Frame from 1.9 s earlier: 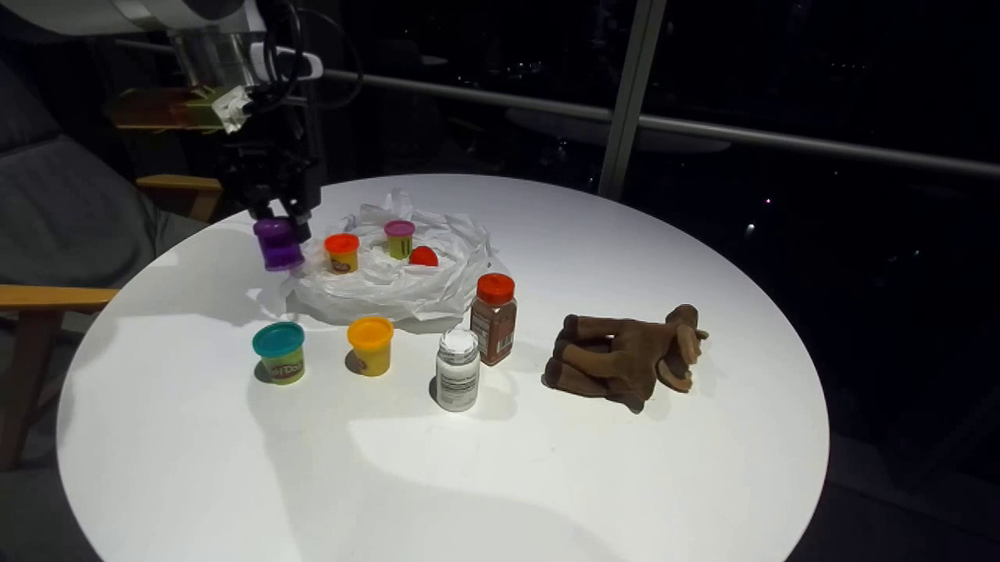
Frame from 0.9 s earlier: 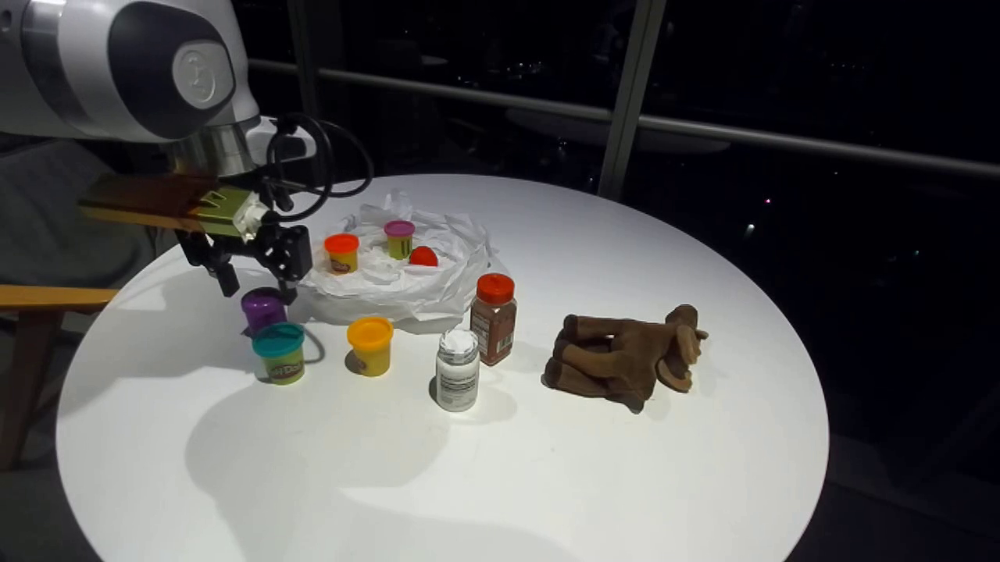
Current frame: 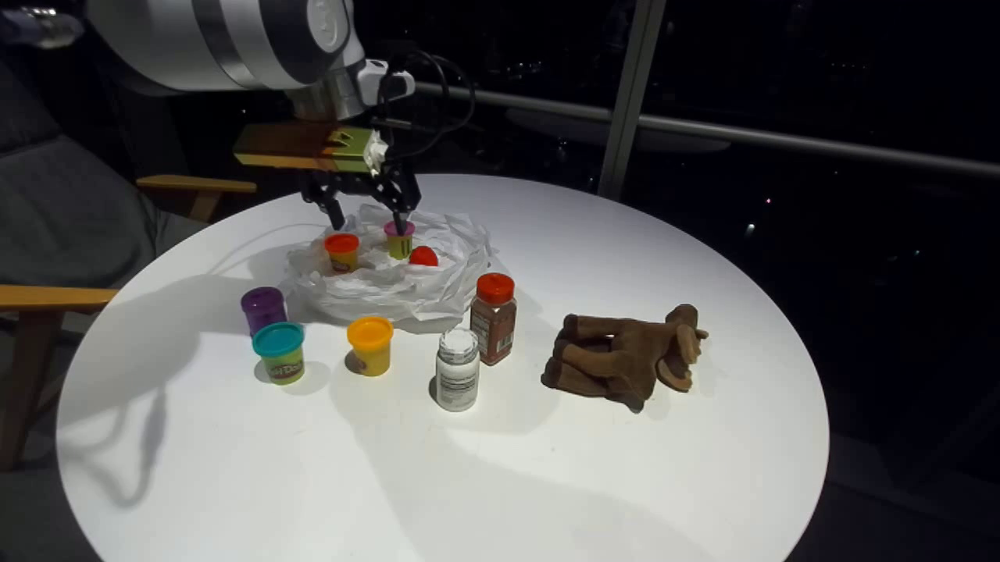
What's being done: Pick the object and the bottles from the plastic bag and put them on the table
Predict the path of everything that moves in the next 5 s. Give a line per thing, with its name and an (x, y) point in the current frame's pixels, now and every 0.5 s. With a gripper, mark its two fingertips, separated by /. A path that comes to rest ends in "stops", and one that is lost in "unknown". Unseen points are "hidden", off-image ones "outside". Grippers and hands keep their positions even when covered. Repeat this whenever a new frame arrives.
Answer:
red toy strawberry: (423, 259) (423, 259) (423, 259) (426, 260) (427, 257) (417, 229) (324, 221) (231, 243) (245, 304) stops
gripper: (400, 231)/(341, 227) (436, 239)/(383, 235) (450, 255)/(400, 249) (450, 265)/(410, 258) (443, 262)/(418, 257) (437, 231)/(412, 228) (355, 217)/(327, 215) (246, 244)/(211, 242) (268, 302)/(232, 301) (295, 261)/(230, 259) (345, 219)/(285, 215)

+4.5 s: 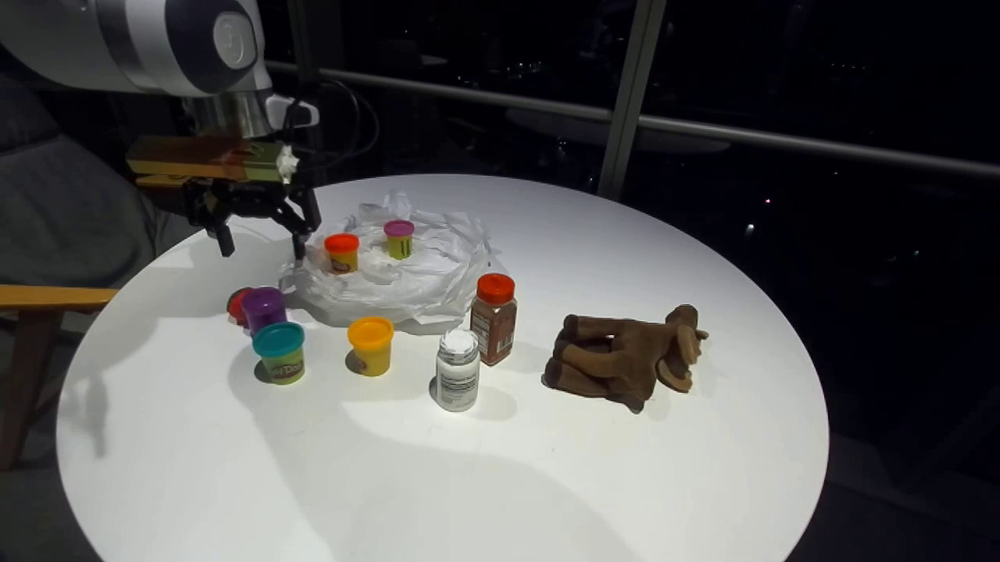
Play-Doh tub with red-orange lid: (342, 253) (345, 253) (349, 254) (352, 253) (357, 233) (335, 233) (283, 257) (255, 270) stops
gripper: (298, 256)/(232, 254) (349, 219)/(290, 216) (376, 239)/(322, 234) (378, 249)/(343, 245) (378, 240)/(351, 236) (362, 197)/(335, 196) (291, 242)/(260, 240) (276, 263)/(245, 261) (309, 225)/(254, 222) (399, 193)/(348, 192) (438, 225)/(390, 221)

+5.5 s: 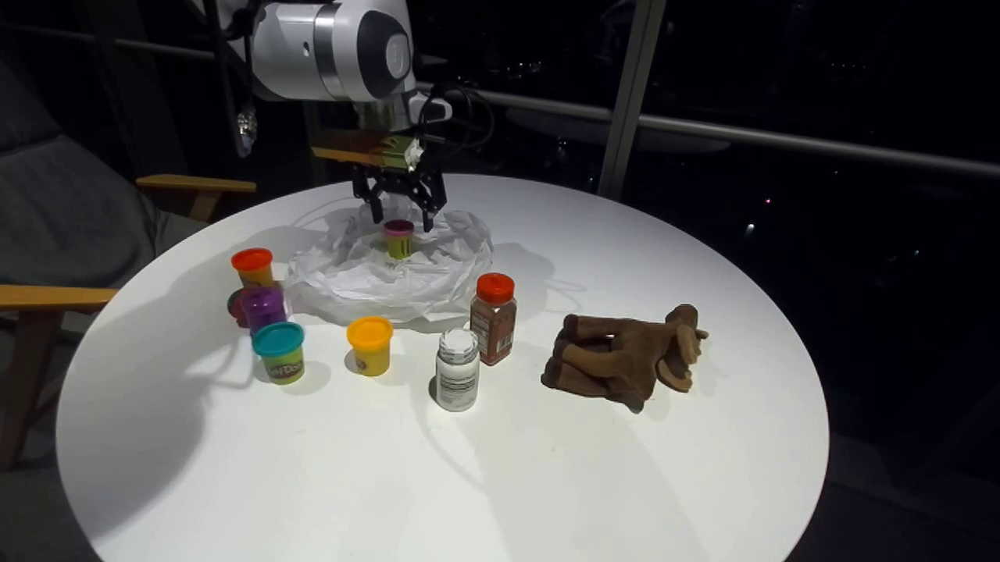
Play-Doh tub with pink lid: (400, 239) (402, 236) (405, 209) (407, 162) (395, 136) (355, 180) (239, 350) (223, 419) (224, 429) (230, 440) (231, 442)
gripper: (428, 230)/(382, 222) (420, 245)/(392, 240) (420, 218)/(397, 215) (429, 160)/(402, 161) (417, 138)/(386, 141) (385, 178)/(349, 179) (271, 352)/(230, 345) (243, 428)/(205, 418) (245, 434)/(209, 422) (250, 412)/(192, 388) (212, 380)/(165, 352)

